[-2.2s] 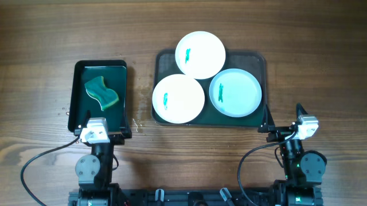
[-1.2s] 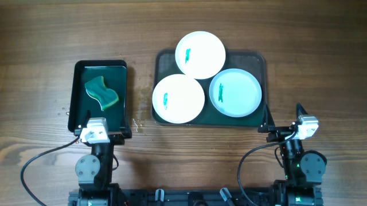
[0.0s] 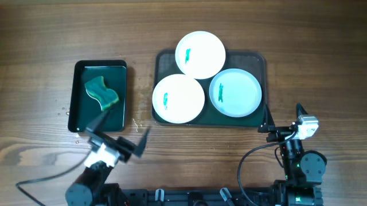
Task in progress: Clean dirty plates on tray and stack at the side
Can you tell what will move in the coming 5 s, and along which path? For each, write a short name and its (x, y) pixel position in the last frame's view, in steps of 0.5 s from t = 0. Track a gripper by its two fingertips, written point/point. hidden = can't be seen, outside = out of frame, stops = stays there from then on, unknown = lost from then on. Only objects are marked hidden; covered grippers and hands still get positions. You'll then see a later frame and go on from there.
green sponge: (102, 93) (102, 93) (102, 93) (102, 92) (103, 91) (104, 93) (112, 88) (150, 87) (187, 96) stops
left gripper: (110, 110)/(150, 128) (109, 77)/(108, 121) (109, 72)/(102, 109) (108, 76)/(103, 103) (106, 81)/(103, 99) (106, 86)/(104, 100) (112, 82)/(111, 95) (150, 81)/(149, 94) (191, 88)/(187, 106) (183, 73)/(171, 100) (178, 67)/(161, 97)
right gripper: (266, 104)/(299, 104) (266, 104)/(299, 104) (266, 104)/(299, 104) (266, 104)/(299, 104) (266, 104)/(299, 104) (266, 104)/(299, 104) (266, 104)/(299, 104) (266, 104)/(299, 104) (266, 104)/(299, 104) (276, 109)/(307, 100) (251, 88)/(273, 84)

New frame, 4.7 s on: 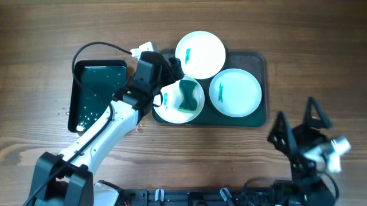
green sponge: (188, 96) (188, 96) (188, 96) (188, 96) (188, 96) (191, 96) (193, 96) (190, 96) (186, 97) (172, 95) (171, 96)
left gripper: (178, 66)/(162, 96) (177, 67)/(160, 98) (173, 68)/(156, 100) (163, 70)/(147, 103) (153, 71)/(139, 105) (162, 75)/(152, 107) (179, 80)/(171, 108) (193, 86)/(187, 107) (189, 91)/(184, 105) (176, 89)/(170, 101) (174, 91)/(169, 103)
right gripper: (280, 112)/(311, 98) (237, 77)/(254, 77) (208, 64)/(217, 72) (201, 85)/(209, 91) (199, 95)/(206, 98) (203, 93)/(208, 95) (204, 91)/(208, 94) (203, 91)/(207, 93) stops

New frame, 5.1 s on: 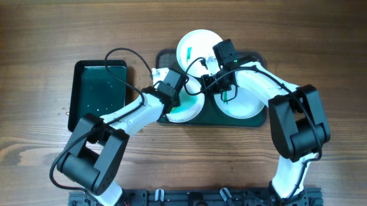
green sponge: (171, 97) (143, 88) (122, 85) (112, 88) stops
white plate: (179, 98) (177, 97) (176, 97) (176, 97) (178, 94) (180, 89) (179, 65) (182, 59) (178, 67) (210, 61) (287, 48)
left gripper: (174, 91)/(169, 103) (145, 83)/(142, 96) (124, 80)/(122, 93) (115, 83)/(113, 97) stops
right gripper: (202, 89)/(206, 92) (200, 87)/(204, 90) (197, 88)/(202, 91) (194, 92)/(199, 96) (192, 87)/(197, 90) (188, 80)/(193, 82) (179, 54)/(184, 53) (177, 47)/(182, 46) (180, 56)/(185, 56) (226, 55)/(230, 58) (307, 58)/(310, 61)

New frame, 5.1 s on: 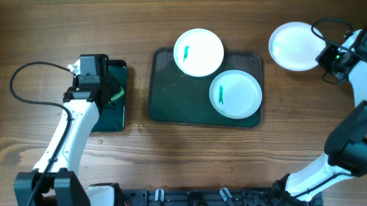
green sponge: (112, 89) (112, 89) (112, 89) (112, 89) (112, 89) (112, 89) (122, 84) (136, 78) (167, 78) (170, 82) (162, 82)
white plate: (297, 46) (291, 59) stops
white plate: (198, 53) (198, 53) (198, 53) (198, 53) (193, 59) (187, 79) (183, 86) (179, 86) (178, 85) stops
left gripper: (114, 84)/(112, 97) (114, 84)/(112, 97) (114, 84)/(112, 97) (114, 84)/(112, 97) (114, 84)/(112, 97) (114, 84)/(112, 97) (124, 79)/(122, 93) (136, 73)/(135, 86) (169, 73)/(167, 87) (173, 76)/(170, 89) (165, 76)/(162, 89)
right gripper: (318, 58)/(321, 61) (291, 61)/(296, 64) (256, 59)/(261, 62) (220, 56)/(227, 59) (210, 57)/(216, 60) (208, 70)/(212, 73) (204, 76)/(208, 78) (200, 77)/(204, 79) (199, 77)/(203, 79) stops

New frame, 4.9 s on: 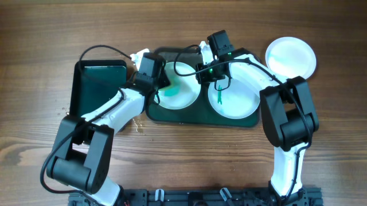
green sponge: (162, 80) (165, 92) (139, 78) (99, 91) (100, 92) stops
white plate: (176, 85) (175, 86) (179, 82) (194, 48) (186, 52) (201, 55) (260, 33) (293, 50) (291, 58) stops
left gripper: (165, 74)/(161, 87) (169, 86)/(165, 98) (143, 73)/(140, 86) (102, 85)/(99, 98) (103, 86)/(100, 99) stops
right gripper: (197, 77)/(201, 80) (196, 78)/(200, 80) (200, 73)/(204, 76) (196, 47)/(201, 50) (183, 37)/(188, 36) (207, 46)/(212, 46) (282, 38)/(285, 41) (313, 58)/(317, 61) (296, 63)/(302, 67) (239, 74)/(248, 78) (240, 85)/(254, 87)

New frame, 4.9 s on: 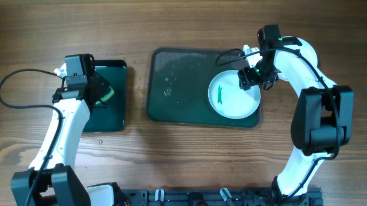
green sponge: (102, 92) (102, 91) (103, 91) (103, 91) (103, 91) (105, 90) (106, 90) (102, 88) (130, 76) (171, 70) (189, 77)
light blue plate: (234, 94) (233, 96) (231, 97) (226, 96) (217, 91) (205, 85) (193, 78) (195, 81) (192, 83) (189, 84) (189, 84)
left gripper: (105, 86)/(102, 99) (105, 85)/(102, 99) (106, 85)/(103, 98) (106, 85)/(103, 98) (106, 85)/(103, 98) (107, 84)/(104, 97) (108, 84)/(106, 97) (105, 82)/(102, 95) (132, 71)/(129, 84) (173, 65)/(170, 79) (192, 72)/(189, 86)
right gripper: (240, 84)/(253, 86) (240, 89)/(256, 91) (239, 100)/(259, 100) (242, 93)/(253, 95) (237, 86)/(244, 89) (227, 79)/(232, 82) (216, 72)/(220, 75) (217, 75)/(221, 78) (214, 77)/(218, 79) (210, 77)/(214, 80) (210, 77)/(214, 80)

